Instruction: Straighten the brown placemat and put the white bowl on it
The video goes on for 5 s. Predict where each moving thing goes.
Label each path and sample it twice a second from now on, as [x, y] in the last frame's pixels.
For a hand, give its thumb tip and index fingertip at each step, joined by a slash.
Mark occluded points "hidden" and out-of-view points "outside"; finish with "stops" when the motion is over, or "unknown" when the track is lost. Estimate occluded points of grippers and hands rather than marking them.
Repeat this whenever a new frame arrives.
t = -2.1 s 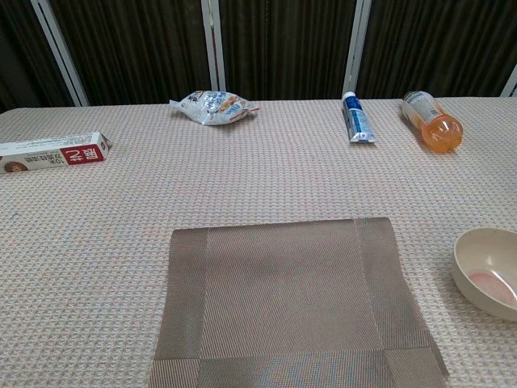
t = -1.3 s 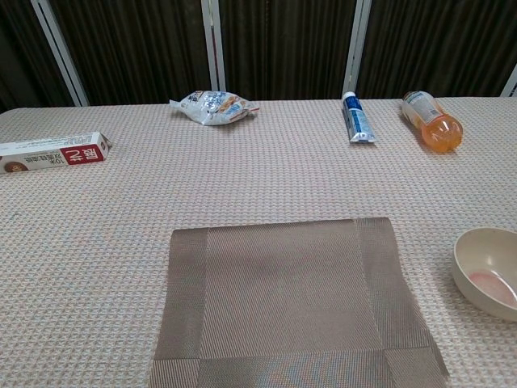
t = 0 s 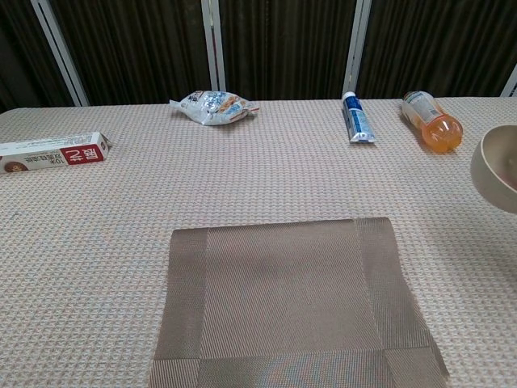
white bowl: [514, 168] [515, 158] [515, 179] stops
left robot hand: outside outside outside outside [45, 335]/[109, 262] [86, 386]/[150, 338] [122, 386]/[177, 351] [145, 386]/[196, 361] [156, 383]/[200, 358] [164, 373]/[205, 357] [177, 349]/[205, 345]

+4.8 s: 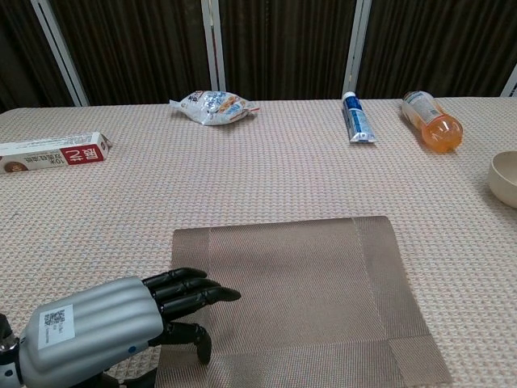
brown placemat: [292, 304] [292, 303] [282, 276] [263, 225] [230, 234] [233, 246] stops
left robot hand: [168, 369]/[205, 362] [191, 318]/[204, 320] [192, 182]/[201, 165] [143, 115]/[139, 90] [97, 150]/[96, 121] outside outside outside outside outside outside
right robot hand: outside outside outside outside outside outside [439, 284]/[370, 200] [404, 282]/[354, 238] [400, 287]/[351, 244] [385, 274]/[336, 227] [382, 254]/[334, 206]

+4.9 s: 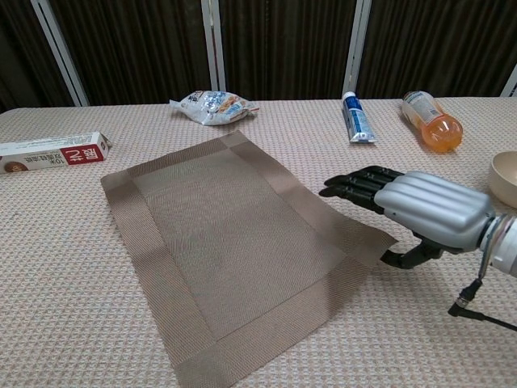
brown placemat: [233, 243] [246, 254] [337, 270] [364, 234] [350, 229] [339, 224] stops
left robot hand: outside outside outside outside outside outside [85, 237]/[138, 165] [137, 254]/[181, 202] [164, 259]/[206, 210] [176, 258]/[216, 215] [188, 249]/[217, 225]
right robot hand: [380, 255]/[321, 193] [391, 248]/[386, 256] [486, 211]/[479, 221] [444, 119]/[441, 128] outside outside outside outside outside outside outside

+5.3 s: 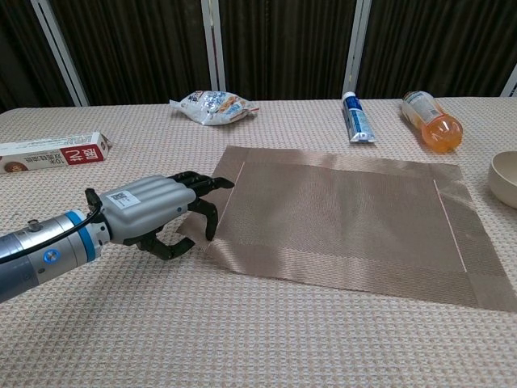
brown placemat: [341, 224] [337, 234] [307, 259] [278, 276] [265, 283] stops
white bowl: [515, 179] [515, 179] [515, 179] [515, 179] [515, 179] [515, 179] [515, 179] [515, 179] [510, 150] [431, 117] [317, 179]
left robot hand: [193, 242]/[210, 238] [192, 249]/[204, 250] [153, 284]/[164, 291] [105, 298]/[114, 309] [35, 262]/[80, 212] outside outside outside outside outside outside
right robot hand: outside outside outside outside outside outside outside outside outside [445, 155]/[448, 136] [346, 208]/[342, 193]

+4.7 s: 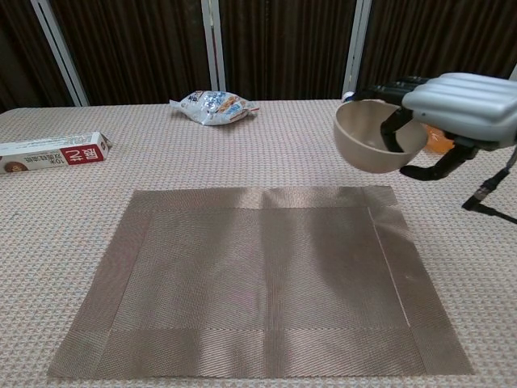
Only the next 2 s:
white bowl: [380, 136] [275, 209] [256, 228] [259, 238] [259, 239]
right robot hand: [402, 170]/[401, 153] [309, 233]/[303, 221] [292, 252]/[287, 241] [331, 246]/[241, 173] [505, 160]/[442, 48]

